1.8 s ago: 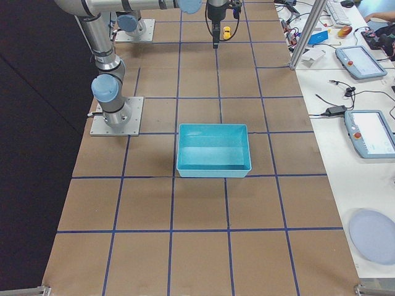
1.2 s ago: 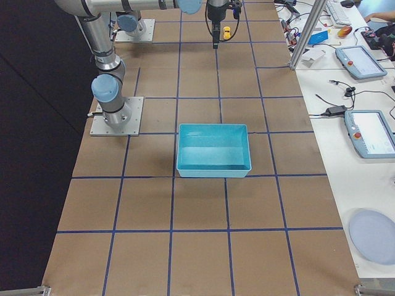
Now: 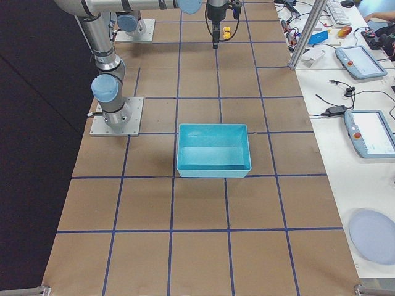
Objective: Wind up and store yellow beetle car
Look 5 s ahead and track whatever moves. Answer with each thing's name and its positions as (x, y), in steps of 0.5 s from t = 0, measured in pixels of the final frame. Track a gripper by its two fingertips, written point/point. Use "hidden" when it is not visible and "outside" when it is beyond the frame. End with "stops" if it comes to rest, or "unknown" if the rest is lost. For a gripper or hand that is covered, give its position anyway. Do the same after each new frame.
robot's left gripper: outside outside outside outside outside outside outside/(219, 1) outside/(221, 5) (221, 3)/(216, 11) (220, 4)/(215, 11) (217, 5)/(212, 12)

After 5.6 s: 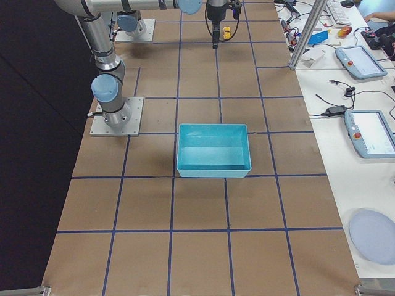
robot's left gripper: (217, 6)/(210, 12) (222, 6)/(210, 9) (229, 7)/(215, 9) (235, 18)/(222, 18) (232, 23)/(220, 23) (231, 27)/(219, 27) (232, 27)/(220, 27) (232, 28)/(220, 28) (230, 29)/(221, 29) stops

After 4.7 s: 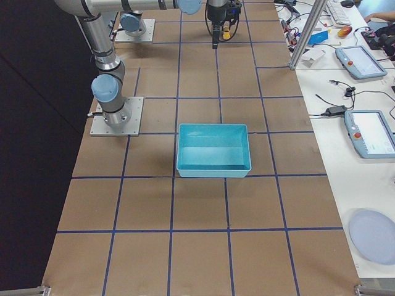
yellow toy beetle car: (226, 33) (226, 32) (226, 31) (226, 30) (225, 27) (225, 26) (225, 25) (225, 26) (225, 30) (226, 35) (228, 47)
robot's left gripper: (229, 29)/(222, 29) (229, 29)/(222, 29) (228, 27)/(222, 27) (228, 26)/(222, 26) (227, 24)/(221, 24) (227, 23)/(221, 23) (227, 21)/(221, 21) (226, 20)/(220, 20) (231, 14)/(219, 15) (231, 2)/(218, 4) outside

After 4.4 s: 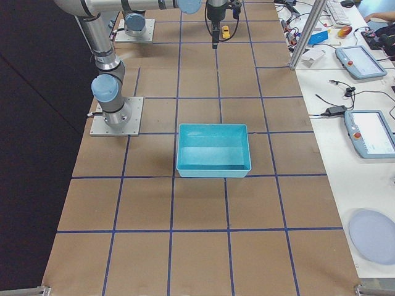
yellow toy beetle car: (225, 32) (228, 44) (230, 56) (233, 68) (234, 79) (235, 83) stops
robot's left gripper: (231, 5)/(219, 7) outside outside/(219, 4) outside outside outside outside outside outside stops
robot's right gripper: (215, 36)/(215, 48) (215, 36)/(215, 48) (215, 36)/(215, 48) (215, 36)/(215, 48) (215, 36)/(215, 48) (215, 36)/(215, 48) (217, 35)/(217, 47) (217, 39)/(217, 52) (221, 43)/(221, 56) (230, 53)/(236, 66) (231, 65)/(244, 72)

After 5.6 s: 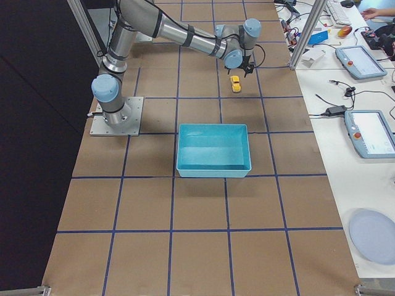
yellow toy beetle car: (236, 84) (236, 84) (236, 84) (237, 83) (240, 82) (240, 90) (238, 106) (236, 122) (232, 141) (220, 149) (212, 148)
robot's right gripper: (228, 73)/(243, 76) (228, 79)/(242, 78) (229, 82)/(242, 81) (230, 83)/(238, 82) (235, 80)/(243, 80) (242, 87)/(251, 89) (244, 97)/(254, 99) (234, 119)/(242, 124) (229, 138)/(235, 145) (217, 144)/(218, 153) (210, 142)/(210, 151)

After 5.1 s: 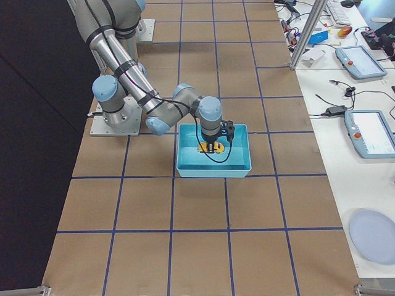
robot's right gripper: (210, 143)/(210, 151) (208, 145)/(208, 153) (206, 147)/(207, 157) (210, 143)/(210, 159) (220, 132)/(219, 148) (236, 87)/(235, 102) (235, 44)/(233, 57) (235, 27)/(232, 39) (235, 26)/(232, 38) (229, 29)/(227, 41) (226, 30)/(226, 42)

